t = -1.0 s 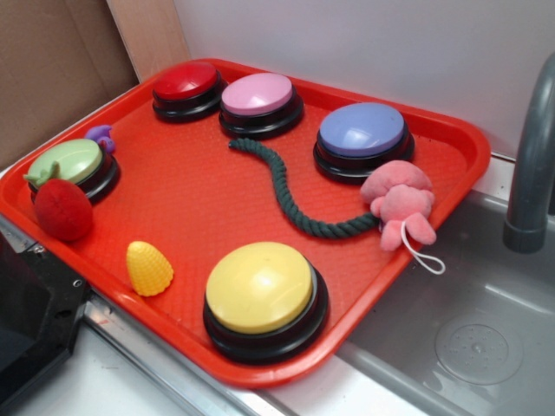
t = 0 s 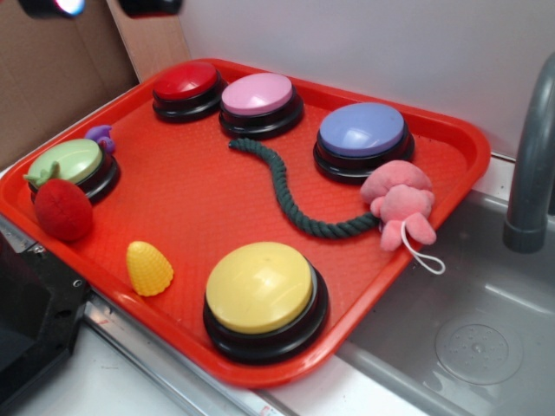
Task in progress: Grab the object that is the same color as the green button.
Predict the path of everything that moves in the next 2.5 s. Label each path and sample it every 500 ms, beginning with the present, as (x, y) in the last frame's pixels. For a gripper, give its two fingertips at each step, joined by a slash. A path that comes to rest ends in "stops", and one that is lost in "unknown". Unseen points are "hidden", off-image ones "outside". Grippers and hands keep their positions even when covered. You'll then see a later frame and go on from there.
robot's right gripper: (80, 39)/(158, 37) (206, 148)/(288, 134) (247, 199)/(322, 190) (258, 225)/(328, 213) (273, 228)/(322, 218) (281, 226)/(306, 221)

